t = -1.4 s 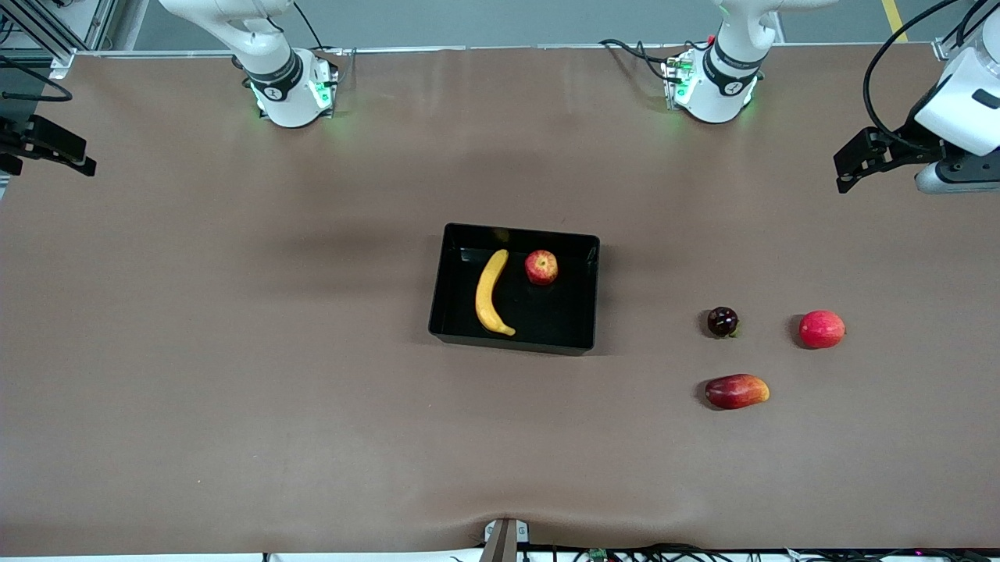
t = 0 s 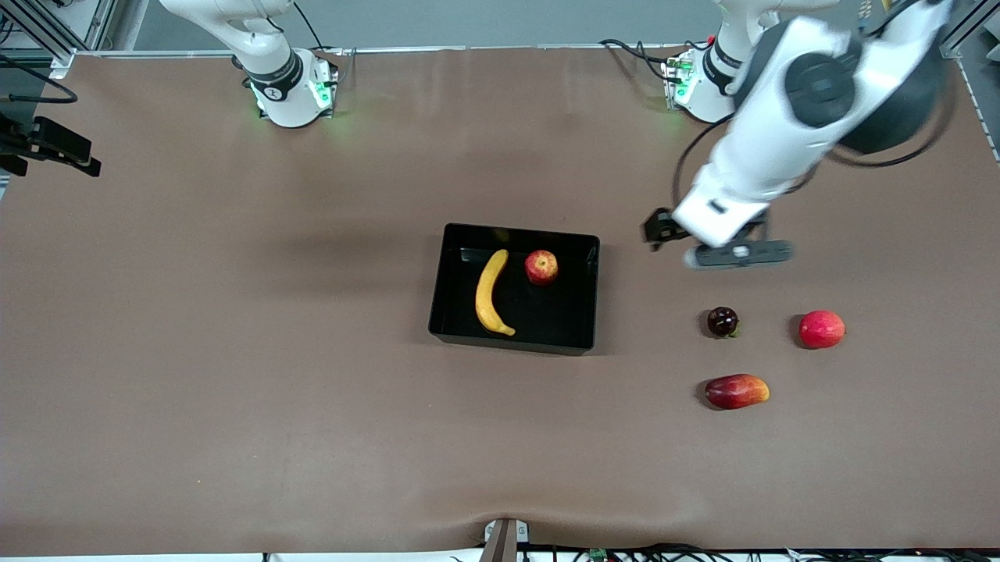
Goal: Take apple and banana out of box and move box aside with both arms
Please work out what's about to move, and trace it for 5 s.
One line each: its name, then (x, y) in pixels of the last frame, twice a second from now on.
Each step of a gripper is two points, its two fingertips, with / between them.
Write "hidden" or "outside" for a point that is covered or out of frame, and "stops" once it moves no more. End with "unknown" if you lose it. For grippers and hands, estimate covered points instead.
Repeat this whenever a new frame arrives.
red-yellow apple: (541, 267) hidden hidden hidden hidden hidden (593, 300) (684, 312) (761, 321) (782, 333) (770, 339)
robot's left gripper: (656, 246)/(710, 243) (558, 265)/(603, 262) (525, 269)/(567, 266) (522, 267)/(563, 263) (524, 266)/(559, 263) (528, 281)/(559, 280) (573, 291)/(610, 292) (670, 303)/(710, 305) (764, 315)/(800, 314) (770, 335)/(804, 336) (758, 339)/(789, 339)
robot's right gripper: (29, 170)/(96, 170) (28, 168)/(95, 168) (32, 170)/(99, 171) (26, 170)/(92, 172) (27, 174)/(92, 176) (31, 180)/(95, 182) (38, 192)/(101, 194) (42, 196)/(105, 197) (44, 196)/(106, 198) (44, 196)/(107, 198) (55, 201)/(116, 200)

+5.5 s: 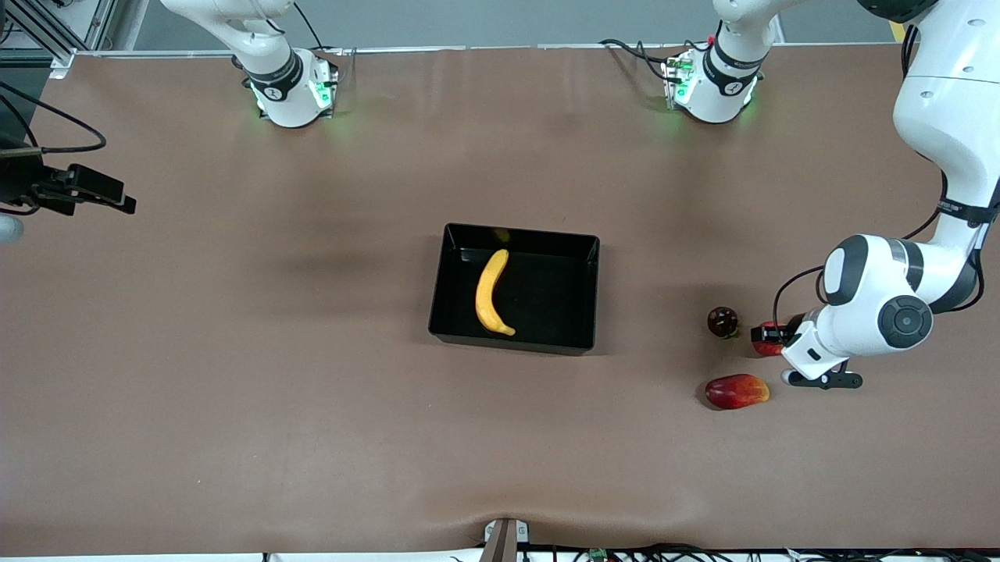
yellow banana: (491, 293) (491, 293) (491, 293) (491, 293) (491, 293) (491, 293) (494, 293) (504, 300) (558, 318) (670, 351) (781, 383)
robot's left gripper: (756, 338)/(791, 339) (763, 333)/(811, 336) (649, 300)/(699, 301) (531, 277)/(578, 276) (475, 280)/(517, 279) (472, 288)/(512, 288) (477, 290)/(502, 290) (484, 298)/(500, 299) (516, 303)/(535, 305) (668, 336)/(688, 341) (796, 358)/(816, 367)
robot's right gripper: (76, 209)/(132, 207) (92, 220)/(146, 218) (111, 231)/(161, 230) (135, 230)/(182, 229) (144, 227)/(191, 227) (155, 225)/(200, 225) (186, 240)/(230, 241) (238, 234)/(283, 236) (290, 239)/(334, 245) (369, 250)/(409, 259) (411, 257)/(450, 269)

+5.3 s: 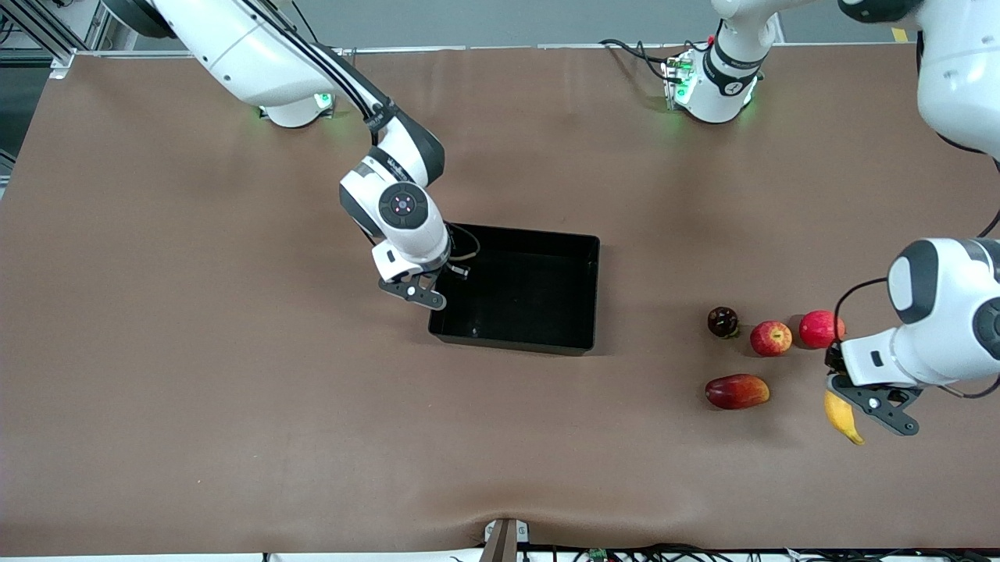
yellow banana: (845, 401) (835, 404) (810, 404) (794, 400) (797, 400) (803, 402) stops
black box: (516, 289) (509, 303) (445, 308) (337, 291) (248, 283) (242, 289) stops
robot's left gripper: (832, 374)/(850, 386) (831, 381)/(845, 396) (798, 383)/(810, 396) (784, 379)/(796, 392) (787, 380)/(799, 393) (794, 382)/(806, 396) (795, 378)/(825, 409) (805, 379)/(848, 411) (803, 356)/(855, 380) (788, 324)/(847, 336) (806, 287)/(874, 292)
robot's right gripper: (429, 274)/(455, 283) (441, 284)/(444, 285) (373, 287)/(376, 288) (254, 285)/(257, 286) (174, 281)/(176, 281) (171, 287)/(173, 287) (156, 281)/(179, 280) (132, 305)/(179, 297) (85, 314)/(139, 304) (41, 226)/(105, 214) (70, 179)/(136, 181)

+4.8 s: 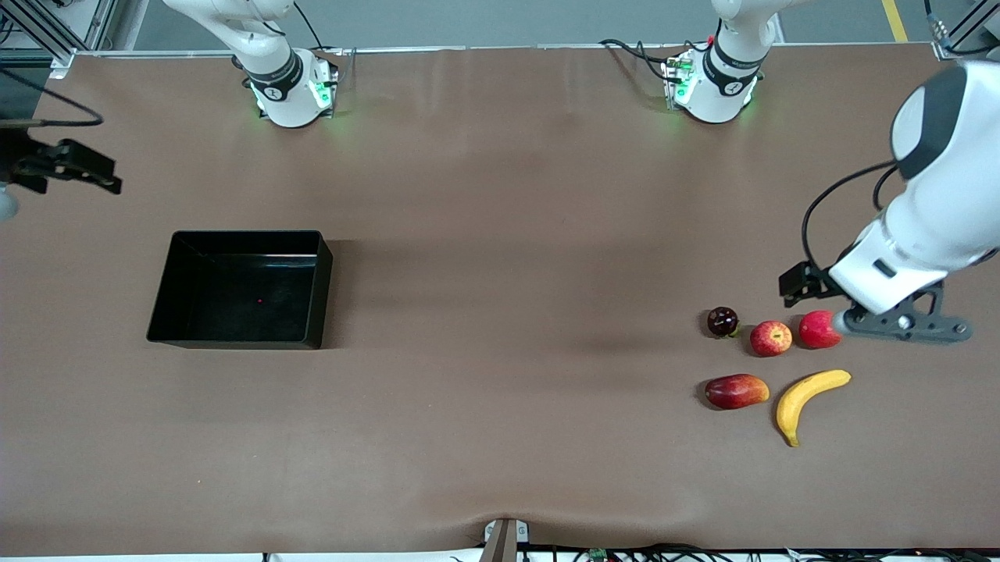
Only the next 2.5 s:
robot's left gripper: (788, 302)/(852, 308) (812, 283)/(881, 287) (813, 243)/(886, 245) (803, 200)/(873, 200) (817, 188)/(885, 187) (832, 190)/(898, 189)

